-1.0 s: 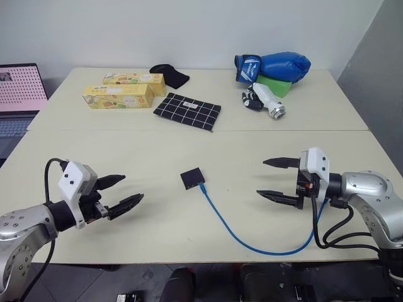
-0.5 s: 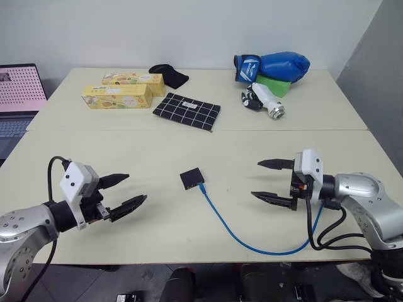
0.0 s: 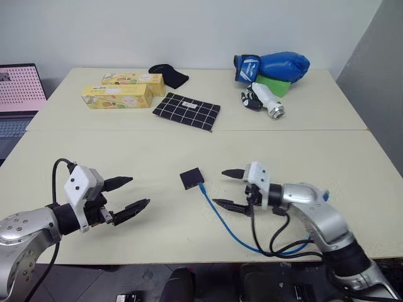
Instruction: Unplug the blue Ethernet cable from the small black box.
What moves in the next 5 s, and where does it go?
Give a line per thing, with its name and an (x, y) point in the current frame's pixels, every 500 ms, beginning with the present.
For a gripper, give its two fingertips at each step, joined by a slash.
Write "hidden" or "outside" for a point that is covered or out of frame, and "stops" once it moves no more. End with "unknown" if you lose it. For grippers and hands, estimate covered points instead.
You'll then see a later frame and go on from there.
small black box: (192, 179) (191, 179) (188, 179) (186, 178) (182, 179) (175, 189) (176, 188) (184, 199) stops
blue Ethernet cable: (269, 253) (268, 253) (267, 250) (271, 236) (271, 218) (268, 212) (268, 212) (285, 227) (284, 227) (284, 228) (285, 231)
left gripper: (133, 178)/(150, 199) (145, 191)/(156, 218) (147, 195)/(155, 224) (147, 187)/(156, 210) (158, 181)/(165, 195) (178, 184)/(181, 193) (179, 186)/(181, 192) (188, 198)/(190, 204) stops
right gripper: (221, 172)/(212, 199) (209, 181)/(197, 206) (200, 182)/(193, 196) (200, 174)/(199, 179) (196, 167)/(196, 173) (188, 173)/(190, 181) (188, 171)/(191, 181) (200, 168)/(201, 190) (199, 182)/(197, 199) (198, 184)/(196, 200) (198, 191)/(198, 196)

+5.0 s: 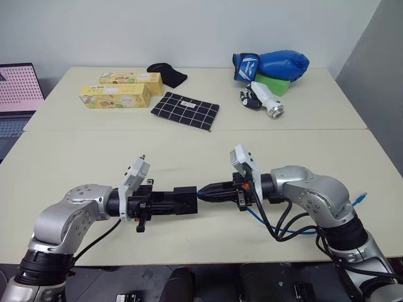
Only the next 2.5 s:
small black box: (185, 200) (176, 195) (172, 188) (163, 173) (145, 165) (127, 158)
blue Ethernet cable: (285, 231) (298, 237) (304, 222) (307, 214) stops
left gripper: (188, 199)/(190, 206) (179, 194)/(181, 200) (175, 187)/(178, 193) (165, 172)/(170, 177) (142, 169)/(156, 174) (118, 167)/(141, 170)
right gripper: (198, 191)/(198, 196) (217, 189)/(217, 194) (241, 157)/(234, 165) (241, 140)/(231, 158) (220, 147)/(211, 167) (198, 154)/(191, 176)

